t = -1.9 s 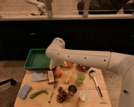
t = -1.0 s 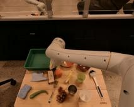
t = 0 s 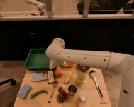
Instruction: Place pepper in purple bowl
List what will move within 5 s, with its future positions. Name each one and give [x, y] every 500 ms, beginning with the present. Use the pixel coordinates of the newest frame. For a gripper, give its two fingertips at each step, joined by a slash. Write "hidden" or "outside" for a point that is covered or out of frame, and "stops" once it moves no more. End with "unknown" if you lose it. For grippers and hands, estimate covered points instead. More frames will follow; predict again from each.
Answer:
robot's right gripper: [65, 66]/[50, 69] [65, 66]/[50, 69] [61, 66]/[48, 73] [57, 66]/[47, 77] [53, 67]/[48, 81] [53, 67]/[48, 81] [44, 71]/[44, 87] [42, 74]/[44, 89] [43, 75]/[45, 89] [43, 75]/[45, 90] [42, 78]/[44, 92]

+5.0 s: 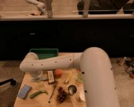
green chili pepper: [38, 93] [38, 93] [38, 93] [38, 93] [38, 93] [38, 93] [38, 93] [37, 93] [38, 93] [38, 92] [36, 88]
robot's right gripper: [42, 78]/[44, 92] [40, 82]/[43, 95] [40, 83]/[41, 97] [41, 84]/[41, 98] [41, 84]/[41, 98] [42, 86]/[41, 100] [41, 87]/[40, 100] [43, 90]/[42, 97] [44, 92]/[44, 93] [43, 92]/[43, 93] [39, 90]/[39, 91]

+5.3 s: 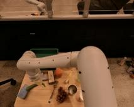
green chili pepper: [35, 86] [37, 83] [38, 79] [41, 75] [45, 69] [51, 67] [53, 66] [55, 65] [59, 62] [64, 59] [70, 58]
robot's right gripper: [40, 84]/[40, 85] [44, 76]/[44, 77] [45, 76]/[45, 77] [45, 74]/[45, 75] [51, 68]/[51, 69] [57, 66]/[57, 67] [59, 66]/[59, 67] [59, 66]/[59, 67] [64, 63]/[63, 64] [69, 61]/[69, 61] [75, 61]/[75, 61]

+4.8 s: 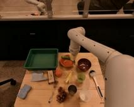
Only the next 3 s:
green chili pepper: [68, 58] [73, 58] [75, 58] [76, 57] [79, 57] [81, 61] [82, 61]
robot's right gripper: [73, 61]/[73, 61] [78, 61]/[78, 62] [78, 61]/[77, 62] [79, 61]/[78, 61] [83, 59]/[83, 60] [85, 63]/[84, 63] [87, 63]/[87, 64]

